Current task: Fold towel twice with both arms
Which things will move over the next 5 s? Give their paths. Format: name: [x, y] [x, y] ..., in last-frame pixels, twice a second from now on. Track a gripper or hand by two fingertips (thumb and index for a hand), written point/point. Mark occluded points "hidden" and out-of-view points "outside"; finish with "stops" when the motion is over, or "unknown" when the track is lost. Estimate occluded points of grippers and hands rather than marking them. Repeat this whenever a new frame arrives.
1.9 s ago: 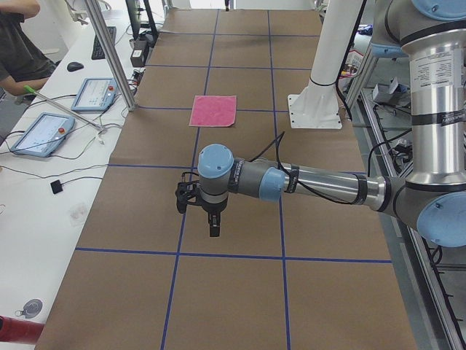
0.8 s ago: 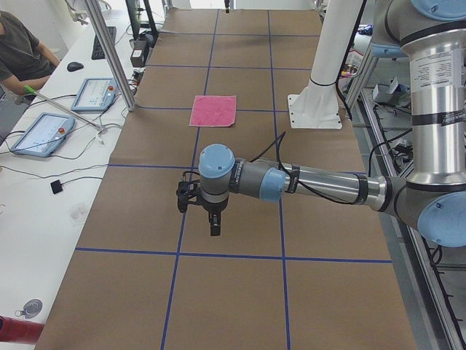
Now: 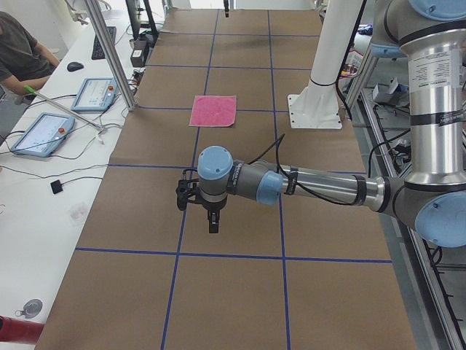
robot's left gripper: [213, 229]/[213, 204] [214, 226]/[215, 201] [213, 224]/[215, 200] [212, 223]/[215, 199] [213, 221]/[216, 198] [213, 220]/[216, 197] [213, 220]/[216, 196] [213, 219]/[216, 196] [214, 218]/[217, 195] [214, 218]/[217, 194] [213, 213]/[215, 190]
robot's right gripper: [228, 18]/[227, 12] [226, 32]/[227, 28] [225, 55]/[230, 51] [233, 77]/[241, 73] [236, 87]/[245, 84] [235, 93]/[245, 90] [233, 97]/[241, 94] [233, 97]/[239, 95] [233, 97]/[238, 96] stops

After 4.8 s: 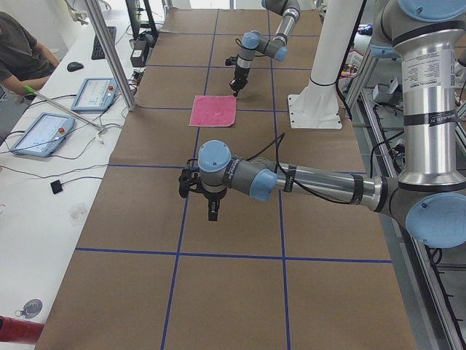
robot's left gripper: [214, 216]/[216, 193] [208, 192]/[208, 170] [211, 154]/[208, 136] [230, 132]/[223, 117] [235, 122]/[227, 109] [238, 122]/[232, 111] [239, 121]/[233, 113] [238, 122]/[234, 114] [238, 121]/[234, 114] [238, 122]/[235, 116] [238, 121]/[235, 117]

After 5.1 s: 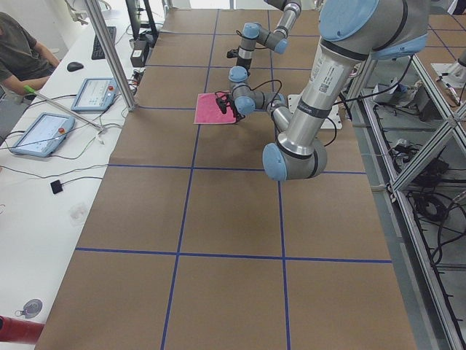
robot's left gripper: [238, 121]/[235, 117] [237, 121]/[235, 118] [237, 120]/[236, 119] [236, 117]/[236, 117] [237, 110]/[237, 110] [227, 108]/[227, 108] [216, 110]/[216, 110] [213, 113]/[213, 113] [210, 116]/[210, 116] [206, 116]/[206, 116] [205, 117]/[205, 117]
robot's right gripper: [238, 89]/[238, 89] [238, 89]/[238, 89] [238, 89]/[238, 89] [238, 89]/[238, 89] [238, 85]/[238, 85] [230, 78]/[230, 78] [220, 80]/[220, 80] [214, 83]/[214, 83] [211, 85]/[211, 85] stops

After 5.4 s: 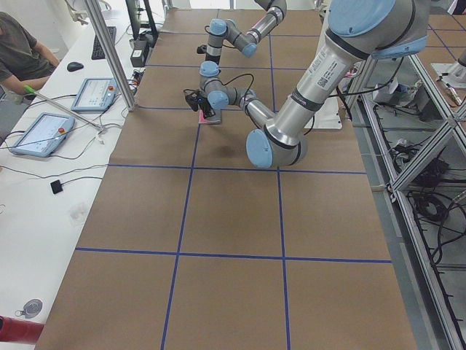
robot's left gripper: [205, 118]/[205, 118] [205, 117]/[205, 117] [204, 118]/[204, 118] [205, 120]/[201, 113] [206, 116]/[197, 104] stops
robot's right gripper: [208, 86]/[208, 86] [207, 86]/[207, 86] [205, 88]/[207, 87] [200, 87]/[211, 85] [201, 86]/[214, 84] [209, 88]/[221, 86] [214, 92]/[224, 90] [215, 93]/[224, 91] [219, 93]/[221, 92] [219, 92]/[219, 92] [224, 90]/[224, 90]

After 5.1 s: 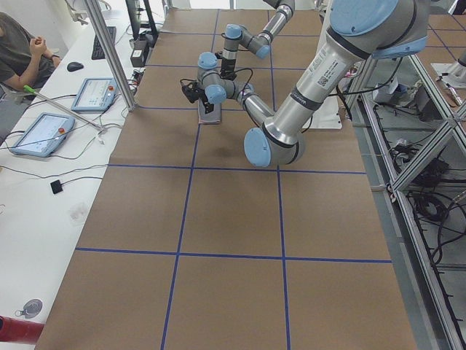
pink and grey towel: [210, 109] [210, 109] [210, 109] [210, 109] [210, 109] [210, 109] [212, 108] [216, 108] [223, 108] [228, 109] [233, 110]
person's hand: [35, 39]/[41, 38] [34, 36]/[39, 35] [33, 34]/[38, 32] [33, 31]/[36, 29] stops
robot's left gripper: [206, 113]/[197, 101] [206, 113]/[197, 101] [206, 113]/[197, 101] [206, 113]/[197, 101] [206, 113]/[197, 100] [207, 112]/[197, 100] [207, 112]/[198, 99] [212, 110]/[203, 97] [214, 110]/[205, 96] stops
robot's right gripper: [224, 90]/[224, 90] [217, 93]/[222, 92] [217, 93]/[222, 93] [217, 93]/[222, 93] [219, 92]/[220, 92] [219, 92]/[219, 92] [222, 90]/[222, 90] [233, 91]/[233, 91] [244, 96]/[244, 96] [251, 101]/[252, 101] [256, 105]/[256, 105]

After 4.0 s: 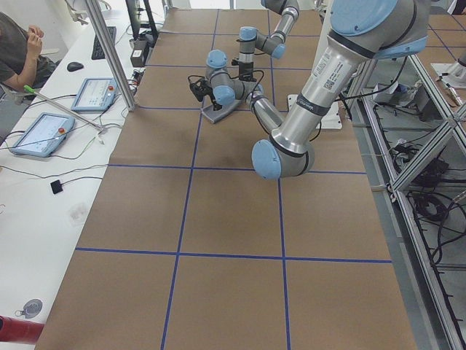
pink and grey towel: [223, 108] [228, 109] [233, 110] [236, 110] stops
robot's left gripper: [214, 110]/[205, 96] [215, 110]/[205, 96] [215, 109]/[206, 95] [216, 108]/[206, 95] [216, 109]/[206, 96] [216, 110]/[207, 97] [227, 109]/[216, 96] [247, 114]/[237, 101] [258, 118]/[249, 104] [264, 118]/[254, 106] [265, 118]/[257, 107]
robot's right gripper: [244, 96]/[244, 96] [252, 101]/[252, 101] [256, 105]/[256, 105] [258, 107]/[258, 107] [258, 109]/[258, 109] [253, 109]/[259, 108] [235, 91]/[249, 89] [223, 79]/[236, 77] stops

